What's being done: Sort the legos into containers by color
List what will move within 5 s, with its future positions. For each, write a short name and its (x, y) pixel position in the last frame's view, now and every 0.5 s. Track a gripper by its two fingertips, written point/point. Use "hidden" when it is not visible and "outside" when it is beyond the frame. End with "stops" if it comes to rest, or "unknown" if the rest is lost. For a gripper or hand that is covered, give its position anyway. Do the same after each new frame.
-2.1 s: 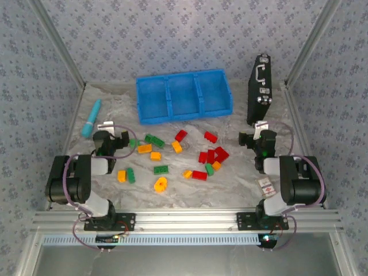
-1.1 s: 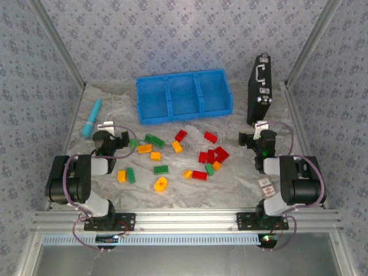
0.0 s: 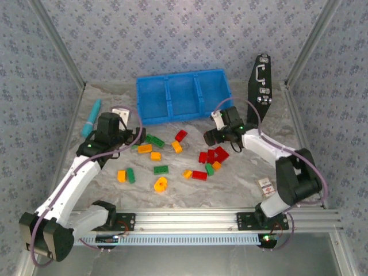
long red brick: (211, 137) (211, 137) (212, 136) (213, 135) (214, 134) hidden (209, 103) stops
long red brick: (211, 156) (211, 156) (211, 156) (211, 156) (211, 156) (211, 156) (211, 156) (211, 156) (211, 156) (211, 156) (219, 153)
robot's left gripper: (120, 128)/(141, 130) (119, 133)/(141, 135) (120, 133)/(141, 136) (120, 133)/(141, 136) (119, 132)/(141, 135) (151, 136)/(169, 145) (165, 131)/(182, 140) (163, 125)/(181, 134) (154, 121)/(172, 130) (153, 124)/(171, 133) (153, 124)/(172, 133)
robot's right gripper: (208, 137)/(224, 130) (205, 136)/(216, 130) (207, 136)/(214, 132) (209, 141)/(215, 138) (213, 125)/(218, 123) (207, 99)/(212, 97) (206, 97)/(216, 94) (212, 111)/(224, 109) (208, 149)/(224, 146) (212, 152)/(227, 150) (220, 149)/(231, 149)

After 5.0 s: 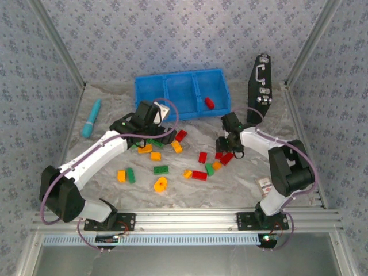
small red brick: hidden (229, 149) (230, 148) (231, 148) (233, 147) hidden hidden hidden (210, 87) stops
long red brick: (219, 153) (221, 152) (221, 151) (221, 151) (221, 151) (221, 151) (221, 151) (221, 151) (221, 151) (221, 151) (221, 141)
robot's left gripper: (153, 124)/(172, 133) (152, 127)/(171, 136) (152, 127)/(171, 136) (152, 127)/(171, 136) (152, 127)/(171, 136) (147, 125)/(166, 133) (139, 125)/(160, 132) (133, 127)/(154, 132) stops
robot's right gripper: (220, 149)/(232, 149) (222, 146)/(235, 147) (228, 146)/(237, 149) (230, 147)/(236, 148) (232, 146)/(236, 147) (228, 116)/(233, 117) (211, 91)/(216, 91) (205, 91)/(209, 91) (219, 120)/(225, 121) (217, 145)/(228, 147) (218, 147)/(224, 147)

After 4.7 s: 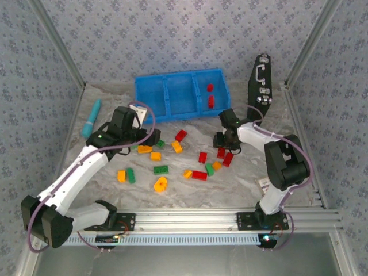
long red brick: (221, 151) (221, 134) (219, 115) (215, 99) (215, 100) stops
long red brick: (228, 159) (228, 159) (228, 159) (228, 159) (228, 159) (228, 159) (228, 160) (230, 160) (228, 148) (221, 116) (214, 97)
robot's left gripper: (136, 128)/(157, 133) (135, 129)/(155, 134) (133, 129)/(153, 134) (129, 128)/(151, 133) (129, 129)/(151, 134) (133, 124)/(154, 130) (137, 124)/(157, 130) (136, 125)/(156, 132) (133, 126)/(153, 132) (122, 129)/(143, 133) (116, 136)/(138, 138)
robot's right gripper: (217, 145)/(227, 147) (219, 144)/(224, 145) (217, 105)/(222, 105) (212, 91)/(217, 91) (210, 94)/(219, 93) (219, 126)/(236, 127) (222, 154)/(239, 161) (225, 155)/(236, 161) (228, 156)/(234, 158) (221, 113)/(227, 114) (209, 89)/(215, 89)

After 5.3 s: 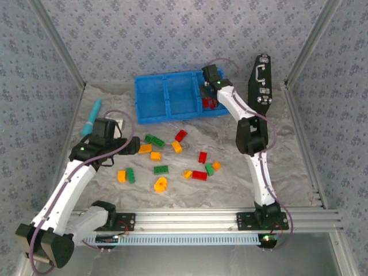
medium red brick: (202, 158) (202, 158) (202, 158) (202, 158) (204, 157) (206, 140) (208, 119) (210, 106) stops
robot's left gripper: (114, 142)/(135, 142) (114, 154)/(136, 152) (125, 138)/(145, 137) (129, 130)/(149, 130) (130, 130)/(149, 130) (127, 129)/(147, 129) (125, 134)/(145, 134) (125, 134)/(145, 134) (122, 133)/(142, 134) (119, 136)/(139, 137) (118, 136)/(139, 138)
robot's right gripper: (206, 92)/(212, 91) (205, 97)/(217, 95) (201, 127)/(214, 128) (198, 150)/(210, 153) (201, 158)/(207, 159) (209, 121)/(215, 121) (208, 100)/(214, 100) (205, 100)/(218, 99) (185, 124)/(199, 129) (178, 129)/(190, 136) (181, 134)/(188, 137)

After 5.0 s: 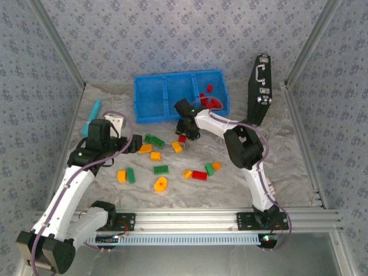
long red brick: (183, 136) (200, 132) (210, 107) (212, 103) (213, 104) (213, 104) (213, 104) (213, 104) (213, 104) hidden (213, 104)
robot's right gripper: (180, 134)/(188, 137) (198, 131)/(202, 132) (208, 95)/(213, 96) (208, 98)/(221, 96) (197, 150)/(204, 137) (202, 186)/(201, 169) (199, 184)/(198, 168) (197, 177)/(197, 169) (195, 151)/(196, 146) (207, 99)/(210, 95) (210, 85)/(214, 82)

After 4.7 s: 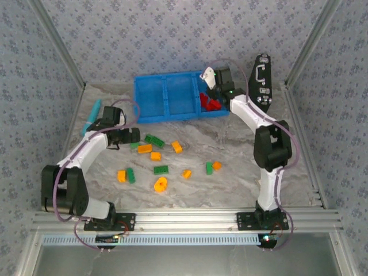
small green brick: (134, 143) (134, 143) (133, 144) (133, 144) hidden hidden hidden hidden (156, 106) stops
medium green brick: (209, 168) (209, 168) (209, 168) (209, 168) (209, 168) (209, 168) hidden hidden hidden (195, 135) (165, 107)
small orange brick: (216, 166) (216, 166) (216, 166) (216, 166) (216, 166) (216, 166) (222, 160) (232, 152) (241, 143) hidden (241, 145)
robot's left gripper: (116, 139)/(136, 137) (119, 141)/(137, 138) (124, 143)/(140, 140) (129, 144)/(137, 142) (134, 120)/(141, 118) (146, 99)/(153, 97) (145, 96)/(158, 94) (142, 82)/(156, 80) (136, 94)/(152, 94) (152, 122)/(160, 122) (151, 105)/(158, 109)
robot's right gripper: (212, 87)/(215, 84) (209, 87)/(215, 83) (206, 86)/(218, 79) (207, 76)/(221, 69) (209, 103)/(222, 97) (200, 149)/(213, 146) (204, 165)/(216, 164) (205, 171)/(214, 170) (206, 169)/(210, 167) (195, 139)/(198, 137) (163, 110)/(164, 108)

